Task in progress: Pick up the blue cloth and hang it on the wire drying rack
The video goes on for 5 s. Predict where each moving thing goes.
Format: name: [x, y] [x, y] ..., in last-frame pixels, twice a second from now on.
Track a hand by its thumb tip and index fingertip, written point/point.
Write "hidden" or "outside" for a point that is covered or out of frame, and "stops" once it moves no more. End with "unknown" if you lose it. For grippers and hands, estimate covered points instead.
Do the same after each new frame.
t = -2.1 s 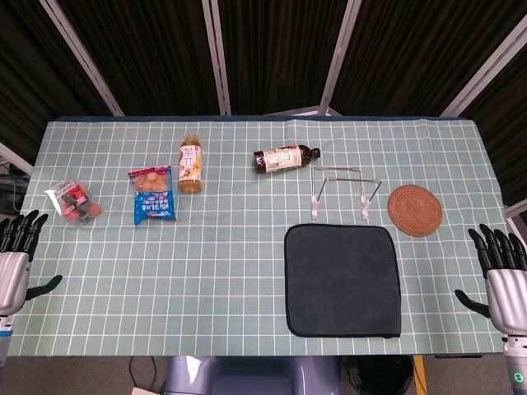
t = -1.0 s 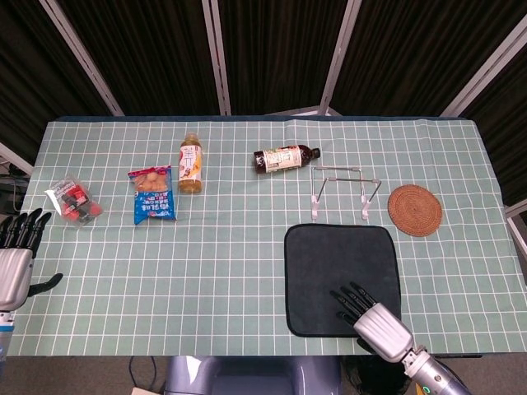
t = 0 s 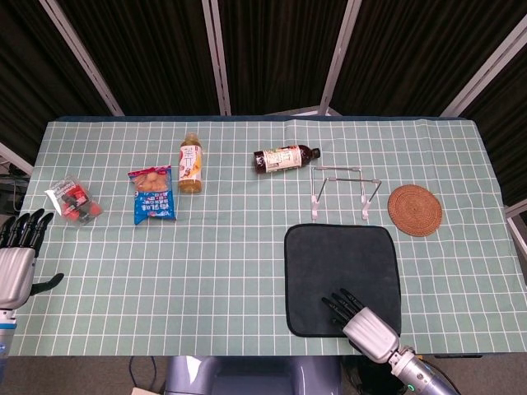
blue and grey cloth: [343, 281] [343, 281] [343, 280] [343, 279] [343, 278] [342, 270] [341, 263] [340, 255] stops
right robot hand: [348, 339]/[332, 321] [348, 334]/[333, 319] [346, 330]/[335, 317] [345, 322]/[339, 315] [347, 319]/[343, 315] [345, 292]/[342, 287] [339, 257]/[335, 252] [335, 233]/[331, 228] [338, 224]/[334, 218] stops

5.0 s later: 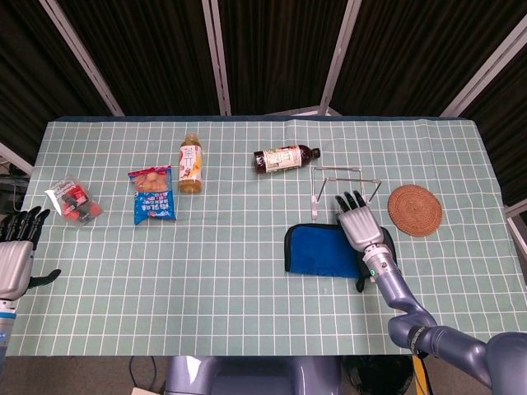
right robot hand: [340, 224]/[337, 216] [339, 227]/[327, 196] [354, 265]/[344, 231] [363, 276]/[350, 243] [361, 267]/[347, 239] [361, 263]/[348, 237] [362, 259]/[351, 238] [367, 254]/[360, 244] [387, 254]/[380, 243] [389, 253]/[380, 226] [357, 252]/[334, 208]

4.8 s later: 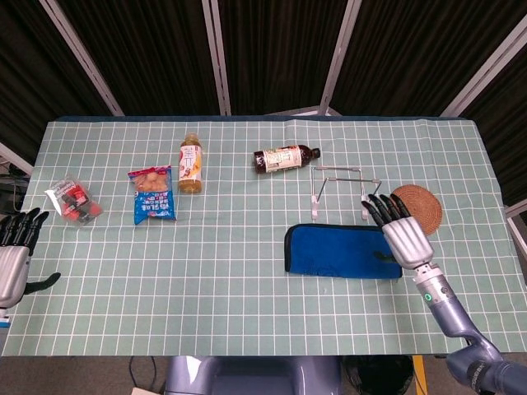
right robot hand: [375, 253]/[362, 202] [332, 251]/[302, 217] [301, 258]/[286, 235] [288, 265]/[276, 246] [287, 269]/[273, 250] [287, 269]/[276, 251] [287, 269]/[278, 252] [288, 269]/[282, 253] [290, 268]/[286, 254] [292, 267]/[289, 254] [298, 260]/[296, 251]

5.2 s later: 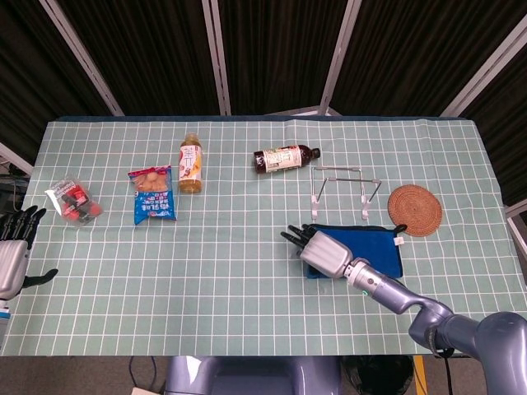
blue and grey cloth: [352, 251] [357, 250] [348, 238] [350, 226] [349, 221] [343, 197] [343, 183] [341, 181] stops
left robot hand: [57, 271]/[45, 209] [58, 272]/[45, 210] [54, 273]/[38, 210] [47, 275]/[29, 211] [44, 274]/[24, 210] [39, 271]/[21, 205] [42, 270]/[22, 204] [43, 268]/[24, 205] [43, 266]/[24, 204] [44, 266]/[26, 205] [45, 266]/[29, 206]
right robot hand: [301, 255]/[299, 249] [317, 244]/[312, 235] [345, 211]/[341, 201] [366, 200]/[364, 187] [364, 185]/[361, 172] [367, 156]/[366, 143] [363, 141]/[361, 128] [349, 137]/[346, 124] [341, 133]/[338, 120] [345, 132]/[343, 120] [348, 132]/[346, 118]

